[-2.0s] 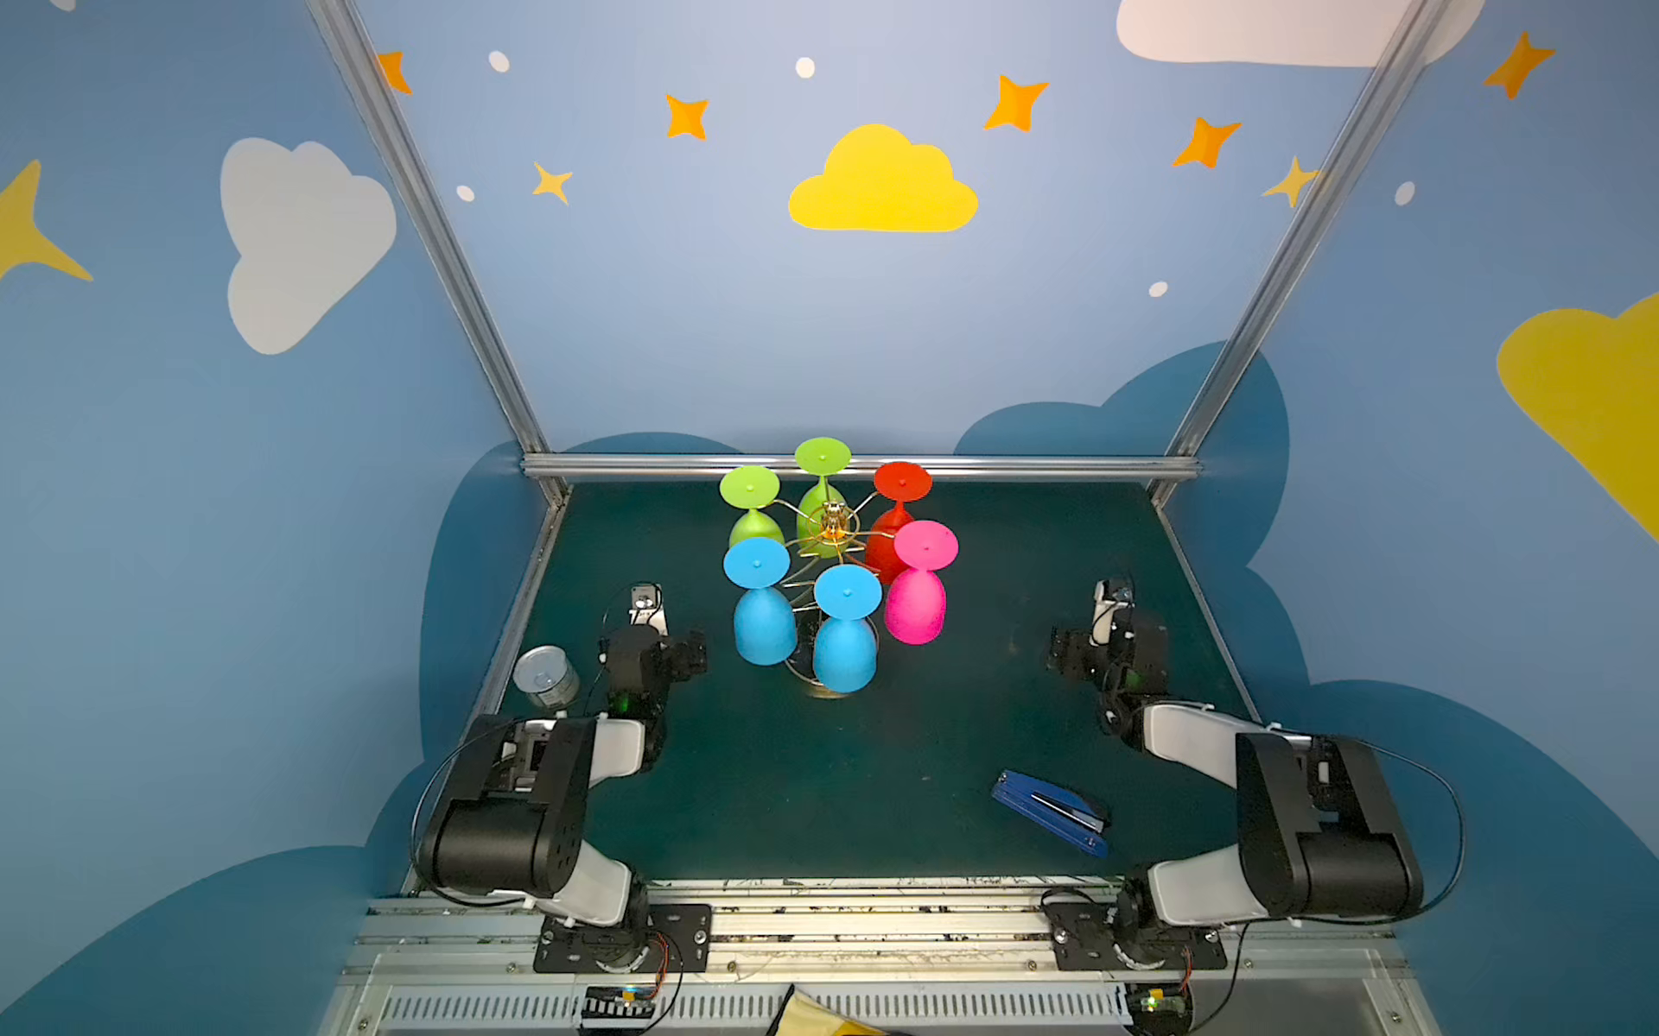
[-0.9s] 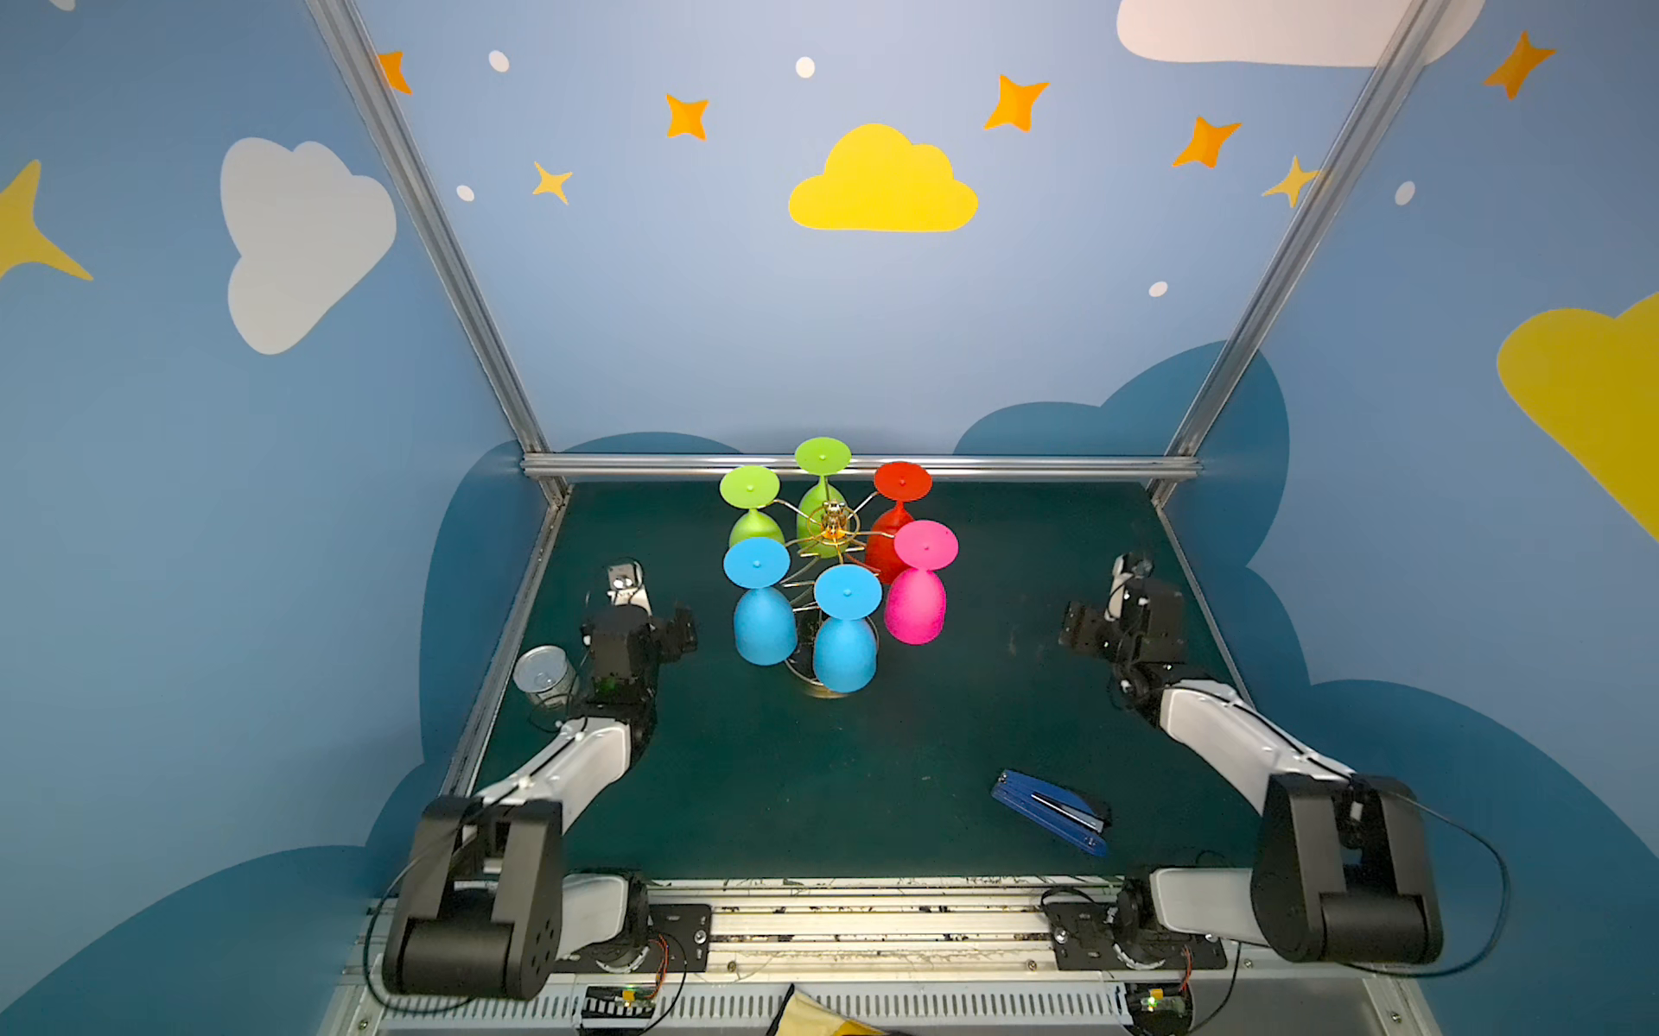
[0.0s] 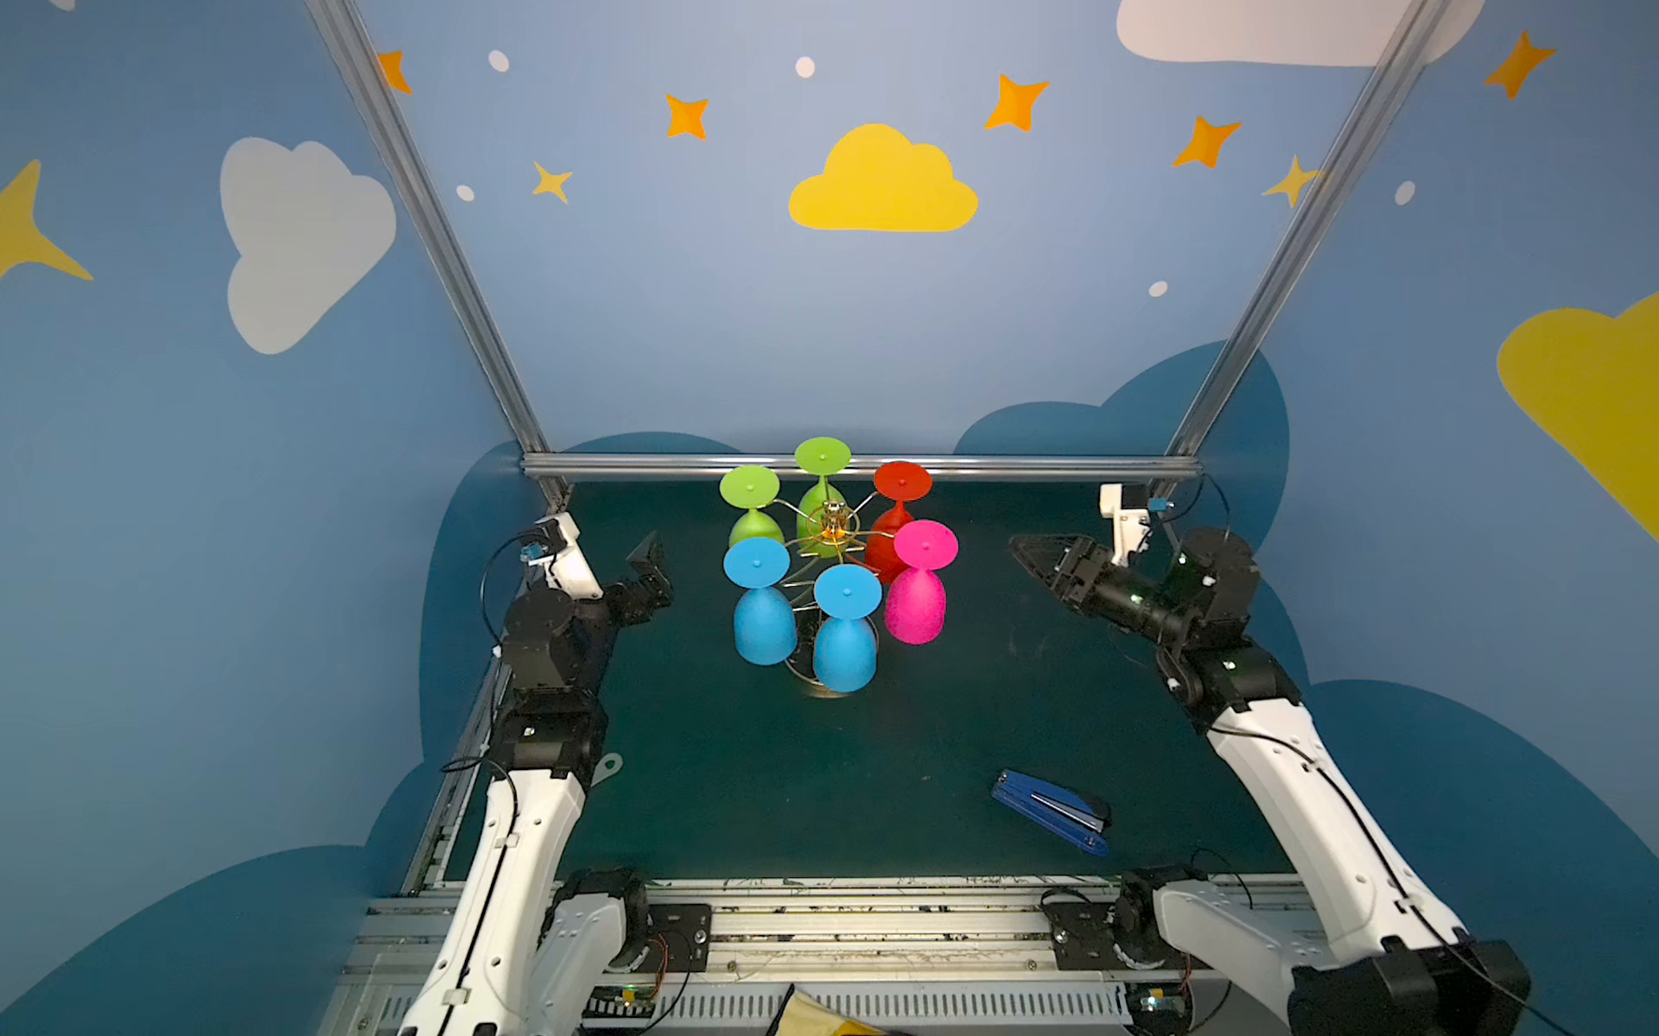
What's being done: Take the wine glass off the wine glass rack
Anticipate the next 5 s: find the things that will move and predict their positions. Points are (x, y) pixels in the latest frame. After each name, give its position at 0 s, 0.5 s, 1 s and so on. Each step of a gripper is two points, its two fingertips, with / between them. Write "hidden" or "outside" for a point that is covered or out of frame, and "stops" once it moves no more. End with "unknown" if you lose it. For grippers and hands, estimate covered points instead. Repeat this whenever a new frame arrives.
pink wine glass: (920, 583) (920, 583) (919, 580) (920, 571) (923, 559) (914, 553) (906, 556) (901, 563) (908, 575) (945, 589) (1009, 571)
robot's left gripper: (586, 553)/(654, 537) (569, 561)/(636, 541) (561, 564)/(627, 541) (556, 565)/(621, 541) (555, 566)/(620, 541) (553, 566)/(618, 541) (554, 569)/(618, 543) (553, 569)/(618, 543) (553, 569)/(618, 543) (552, 569)/(616, 542) (627, 516)/(671, 514)
robot's right gripper: (1012, 542)/(1026, 555) (943, 537)/(954, 552) (940, 538)/(943, 543) (943, 537)/(943, 537) (947, 527)/(947, 528) (936, 519)/(936, 519) (915, 523)/(915, 523) (904, 528)/(904, 528) (907, 550)/(907, 550) (946, 575)/(946, 575) (1024, 571)/(1024, 571)

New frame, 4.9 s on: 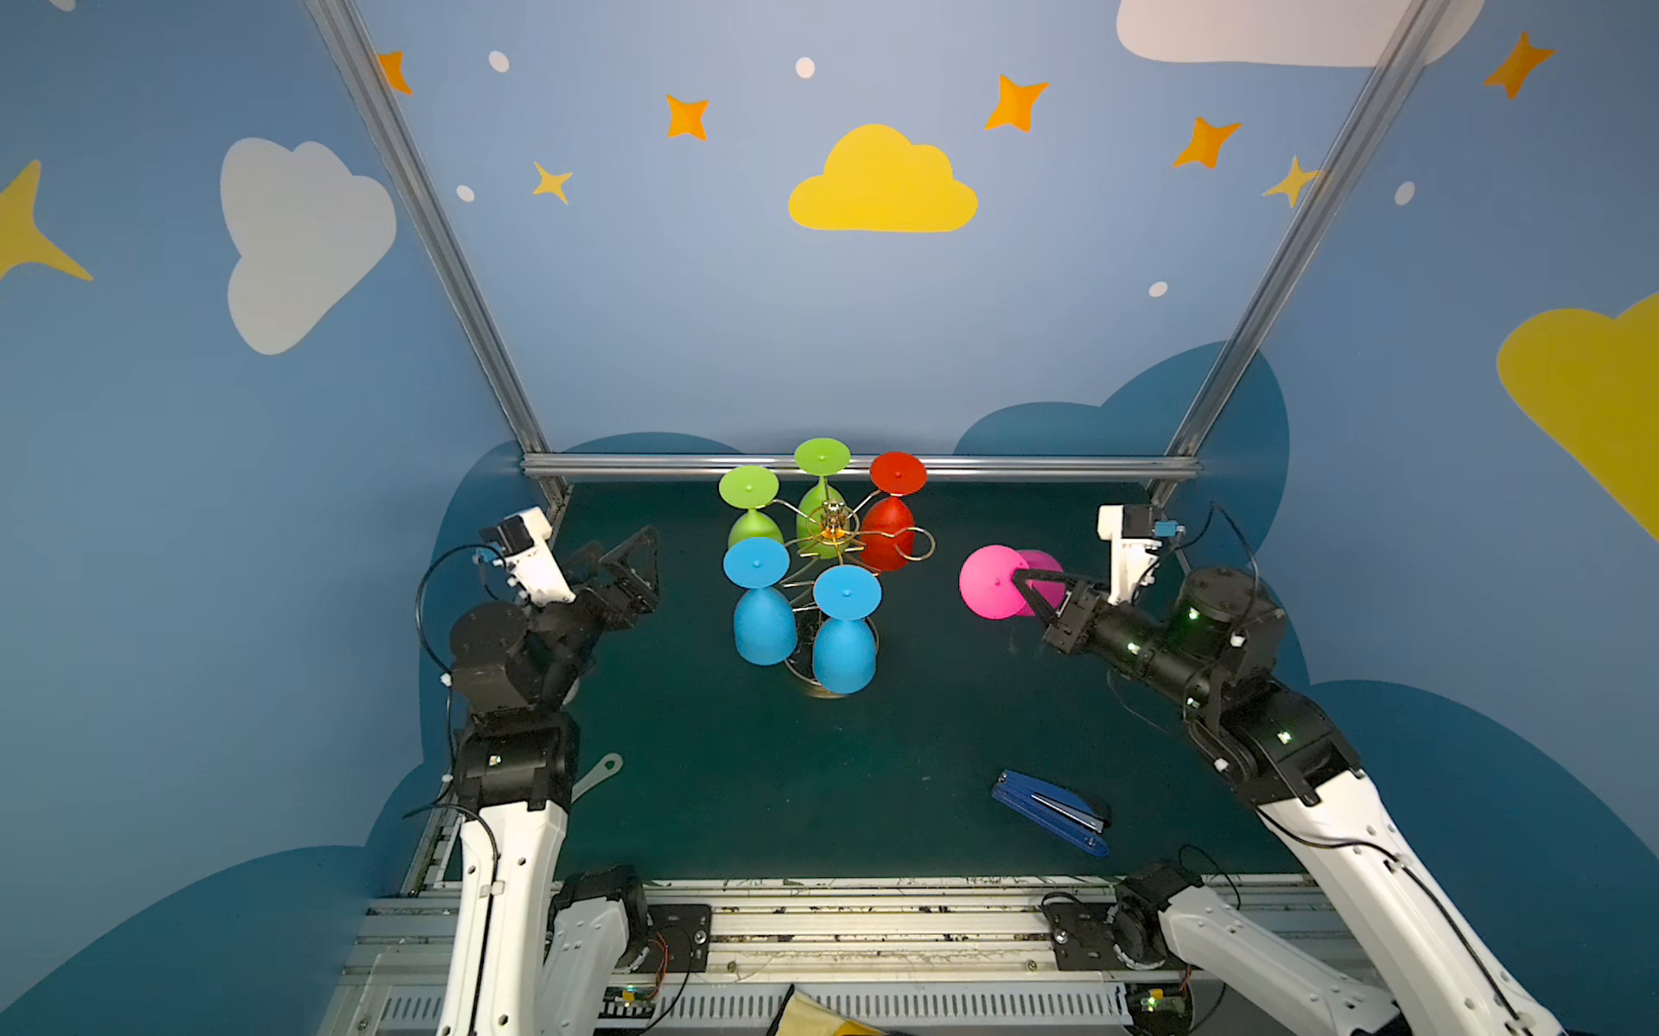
pink wine glass: (1011, 583) (1003, 523) (938, 527) (914, 526) (914, 519) (910, 512) (905, 506) (906, 500) (907, 493) (955, 501) (979, 526)
robot's left gripper: (600, 542)/(652, 531) (791, 509)/(811, 525) (885, 520)/(896, 538) (906, 537)/(907, 538) (899, 491)/(899, 491) (895, 480)/(896, 480) (893, 483)/(893, 483) (890, 483)/(890, 483) (889, 479)/(889, 478) (849, 474)/(869, 478) (867, 475)/(900, 516)
robot's right gripper: (1016, 574)/(1016, 574) (1014, 534)/(1014, 534) (942, 538)/(942, 538) (928, 534)/(928, 534) (988, 558)/(1023, 522) (944, 584)/(996, 522) (905, 557)/(947, 487) (882, 538)/(921, 472) (882, 533)/(908, 489) (926, 542)/(960, 506) (958, 579)/(995, 550)

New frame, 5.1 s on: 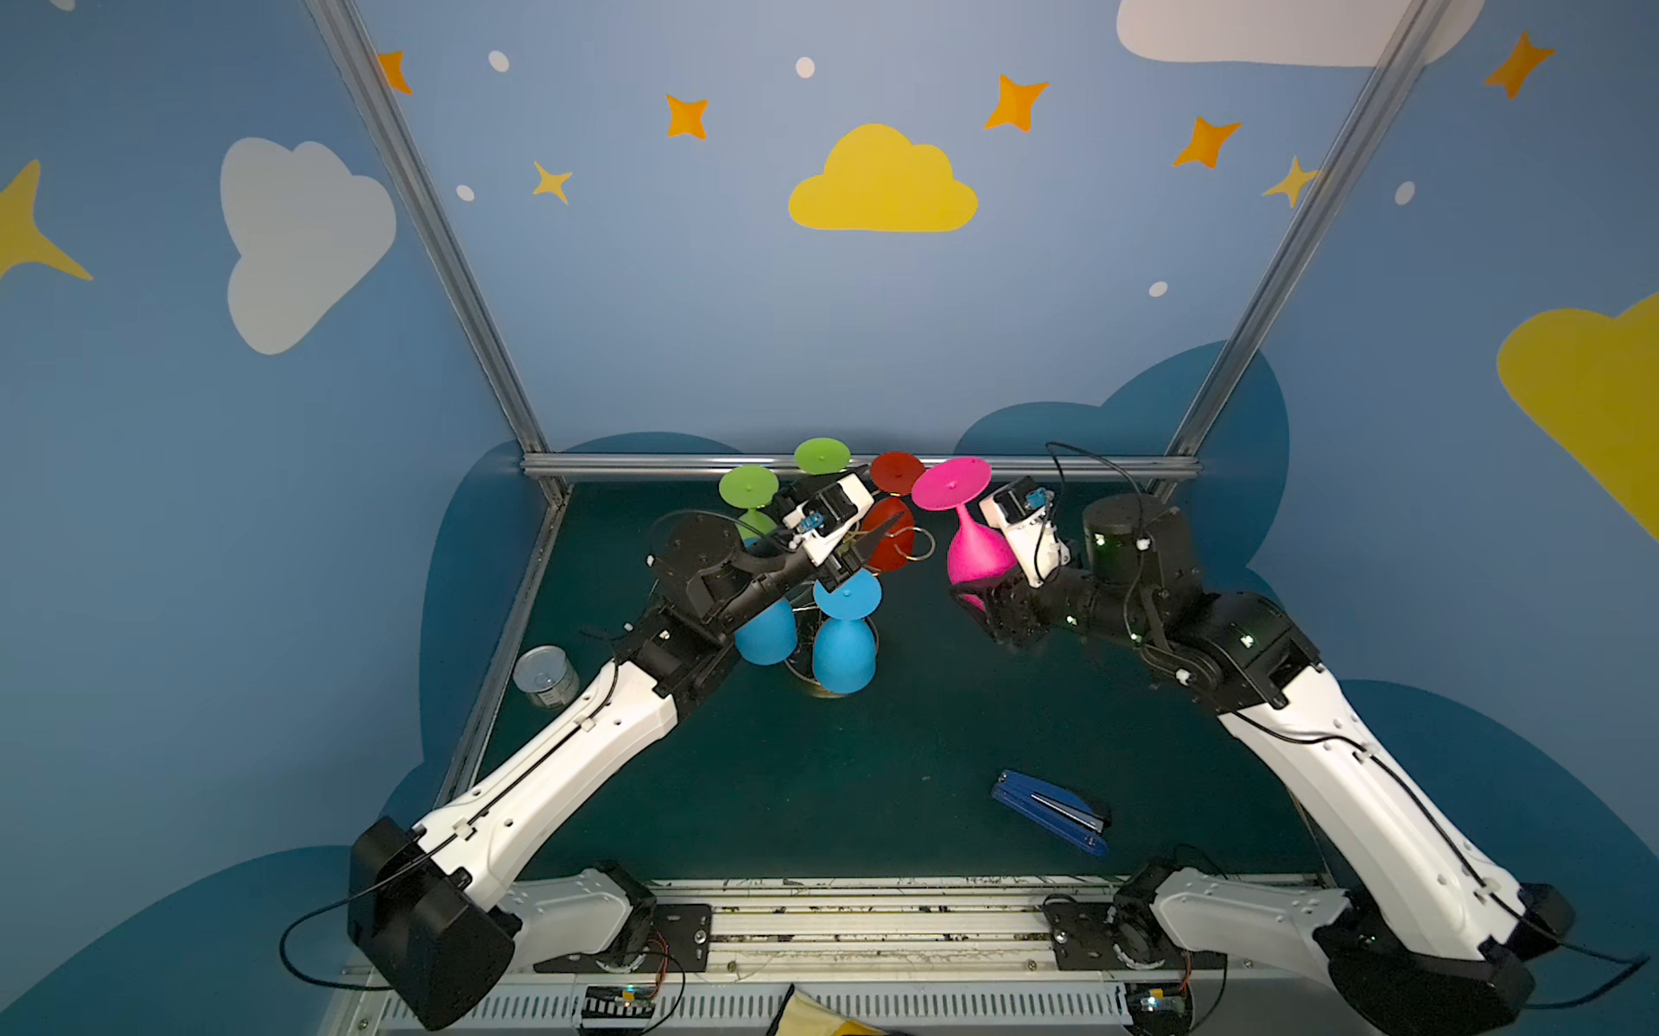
pink wine glass: (972, 539) (943, 558) (944, 552) (953, 539) (957, 548) (959, 557) (959, 554) (995, 539) (1084, 572) (1024, 562) (985, 535)
robot's left gripper: (868, 469)/(899, 509) (895, 499)/(896, 502) (877, 506)/(877, 507) (864, 509)/(864, 509) (872, 519)/(872, 519) (872, 529)/(873, 529) (869, 529)/(869, 529) (805, 491)/(862, 526) (627, 498)/(714, 510) (581, 551)/(663, 544) (574, 554)/(657, 545)
robot's right gripper: (953, 590)/(990, 561) (925, 606)/(961, 576) (929, 604)/(977, 564) (1007, 599)/(1053, 552) (1044, 591)/(1090, 556) (1014, 562)/(1037, 547) (1002, 550)/(1003, 549) (1040, 534)/(1040, 534) (1137, 585)/(1137, 585) (1061, 555)/(1061, 555) (1015, 519)/(1015, 519)

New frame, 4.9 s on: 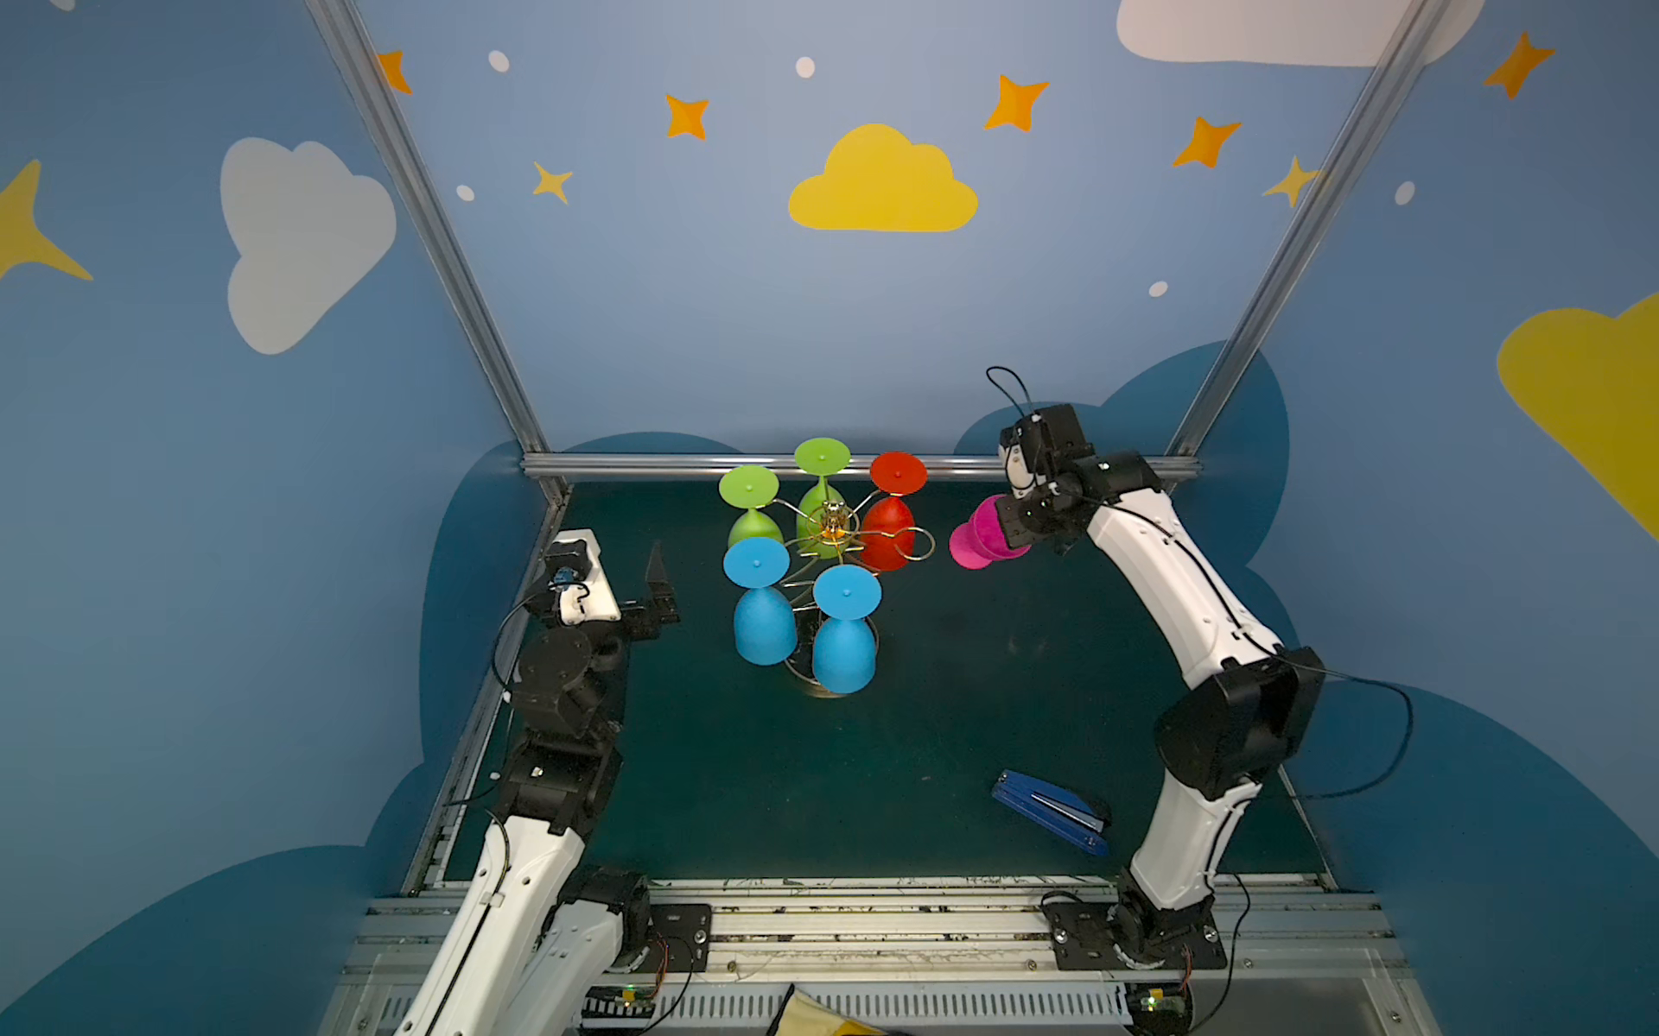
robot's right gripper: (1023, 524)/(1023, 524) (1006, 524)/(1007, 523) (998, 525)/(998, 525) (987, 533)/(998, 529) (980, 518)/(1010, 514) (1026, 510)/(1052, 517) (991, 607)/(1009, 610) (909, 613)/(926, 616) (868, 589)/(884, 593) (864, 593)/(868, 594) (866, 587)/(866, 587)

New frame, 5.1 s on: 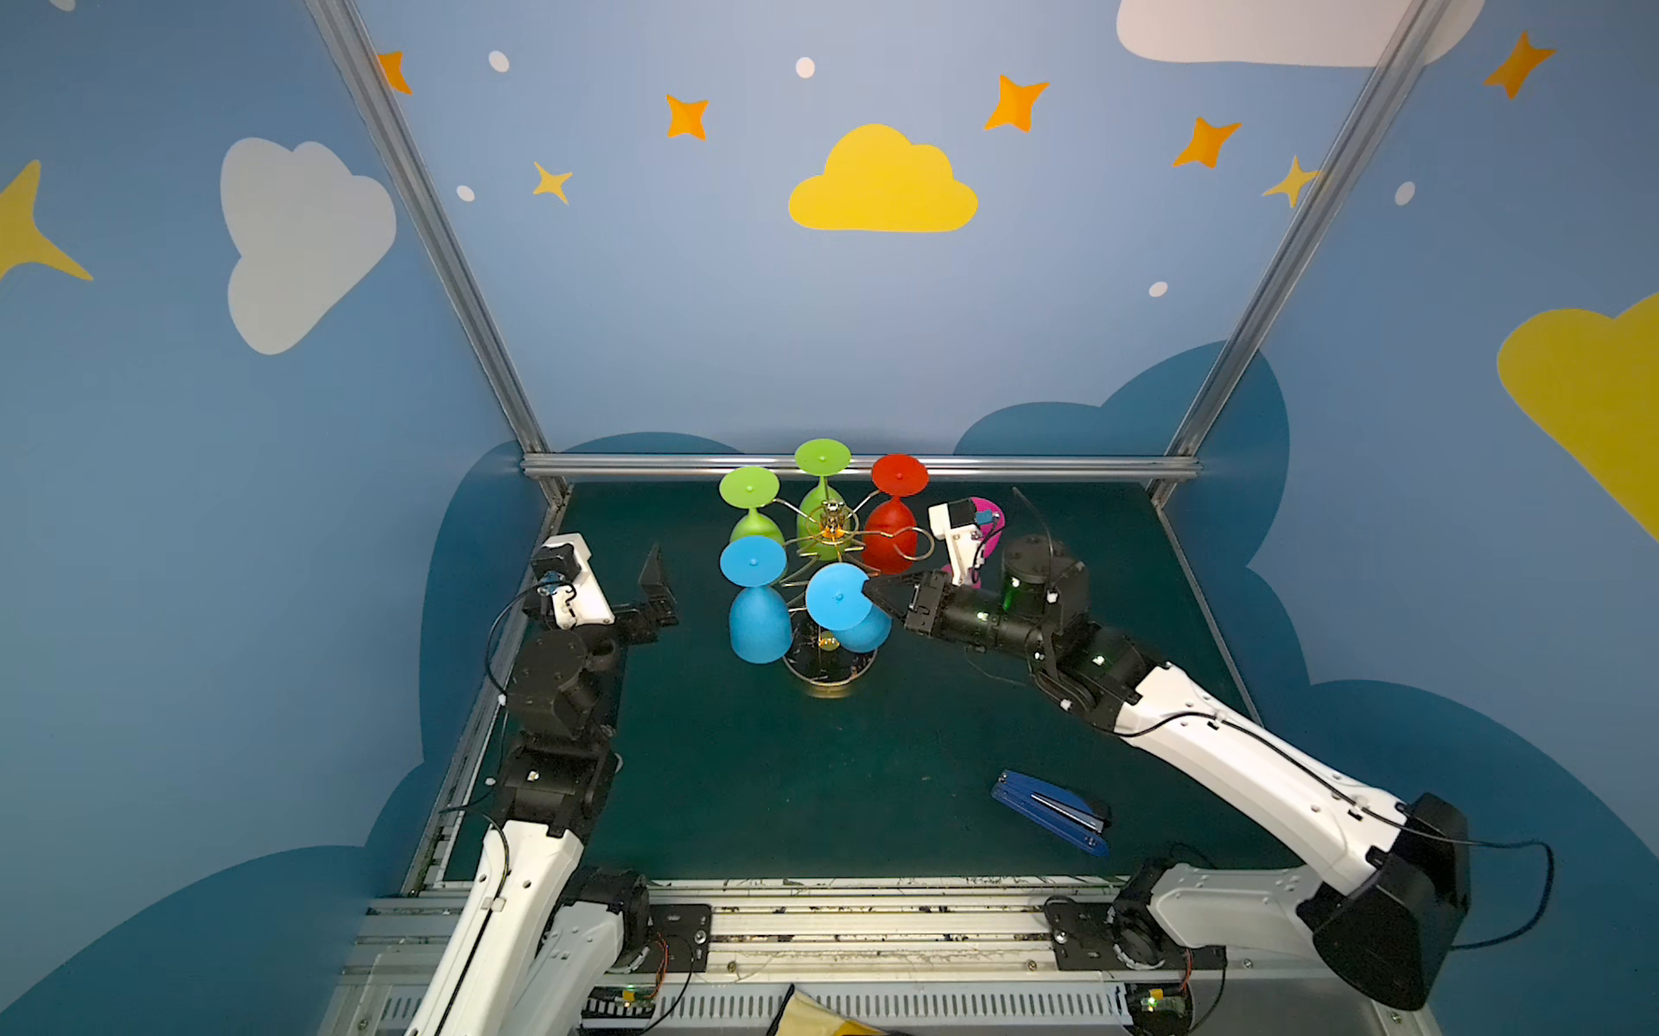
blue wine glass: (850, 609) (842, 591) (838, 587) (838, 583) (833, 578) (827, 580) (838, 612) (895, 617) (987, 566) (1010, 529) (929, 511)
robot's left gripper: (576, 558)/(655, 548) (573, 559)/(653, 547) (570, 559)/(650, 547) (570, 559)/(649, 546) (568, 559)/(647, 546) (565, 560)/(644, 546) (564, 560)/(643, 545) (553, 560)/(633, 545) (658, 500)/(705, 512) (823, 524)/(832, 554) (865, 534)/(868, 569)
robot's right gripper: (866, 587)/(866, 587) (866, 569)/(866, 569) (859, 565)/(859, 565) (862, 559)/(862, 559) (854, 550)/(854, 550) (843, 559)/(843, 559) (841, 586)/(841, 586) (913, 631)/(913, 631) (1049, 597)/(1049, 597) (1009, 538)/(1009, 537) (946, 527)/(946, 527)

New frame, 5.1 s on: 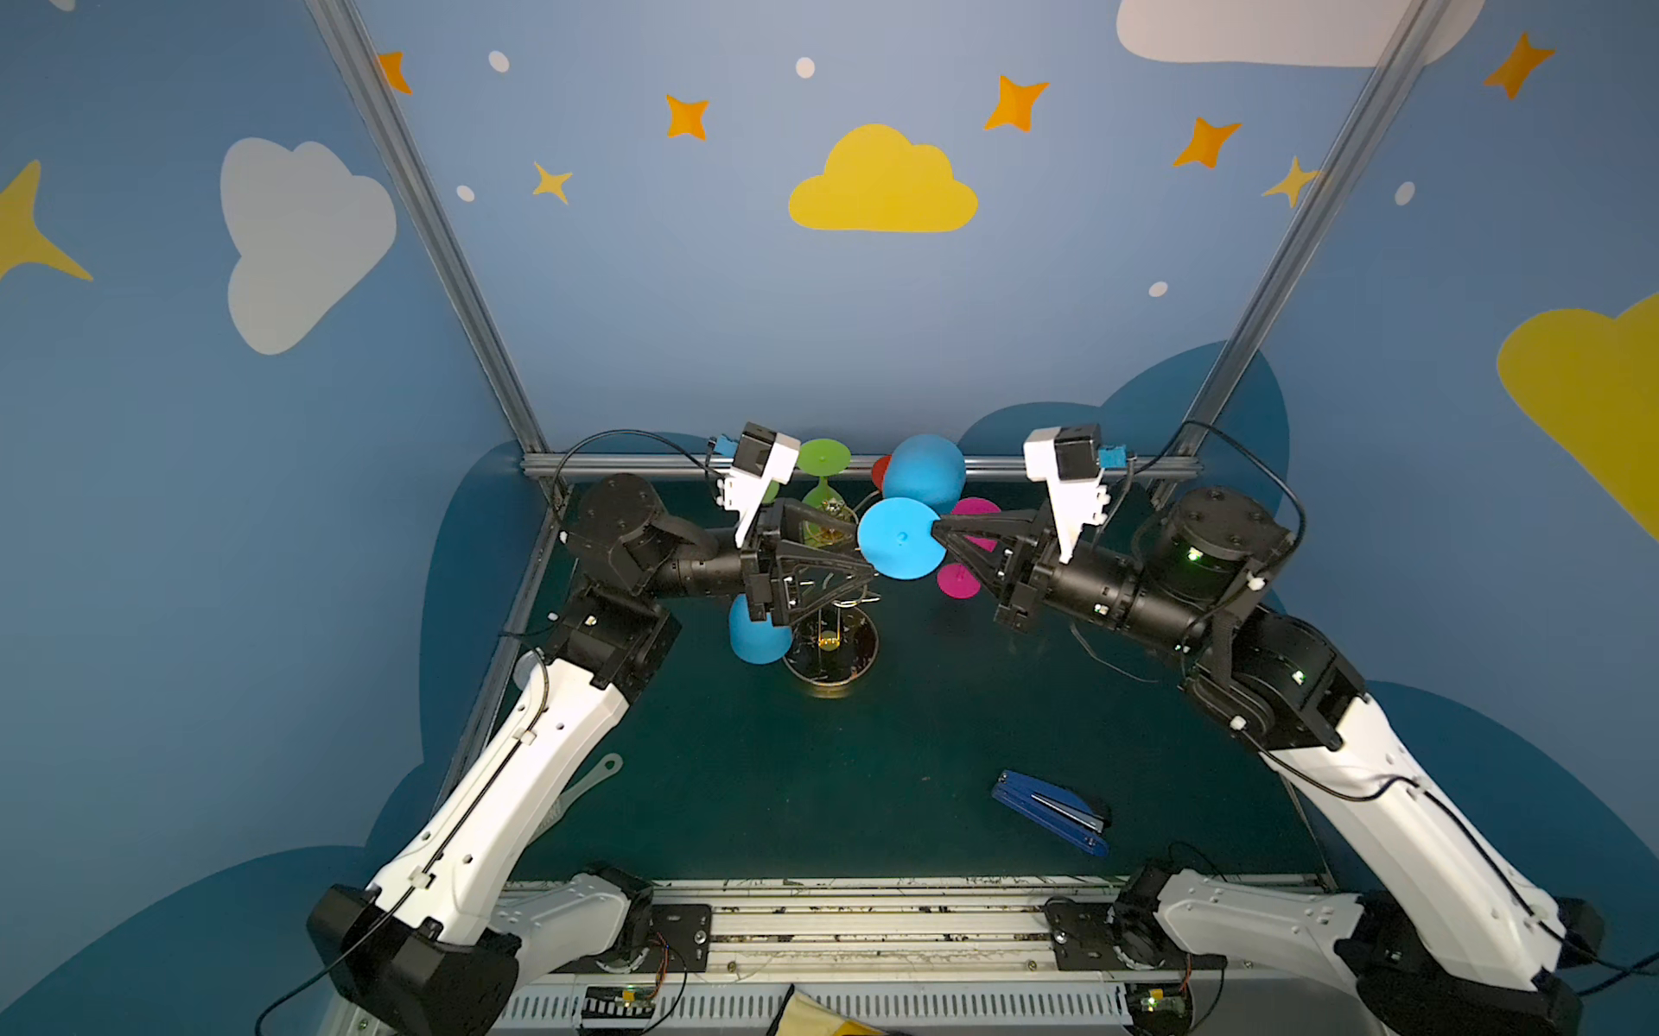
blue wine glass: (912, 508) (884, 508) (884, 503) (861, 479) (868, 485) (874, 486) (877, 479) (898, 475) (958, 529) (940, 568) (905, 572)
robot's left gripper: (868, 534)/(871, 569) (883, 545)/(884, 555) (886, 522)/(886, 522) (868, 488)/(868, 488) (872, 484)/(872, 484) (874, 491)/(874, 491) (874, 485)/(874, 485) (865, 492)/(866, 480) (811, 472)/(845, 500) (837, 486)/(868, 541) (844, 495)/(867, 536)
robot's right gripper: (937, 526)/(937, 526) (913, 522)/(914, 522) (931, 527)/(943, 511) (986, 558)/(1031, 514) (921, 562)/(963, 489) (878, 528)/(911, 455) (859, 524)/(885, 457) (875, 525)/(902, 476) (949, 582)/(985, 545) (925, 607)/(960, 571) (883, 631)/(914, 592)

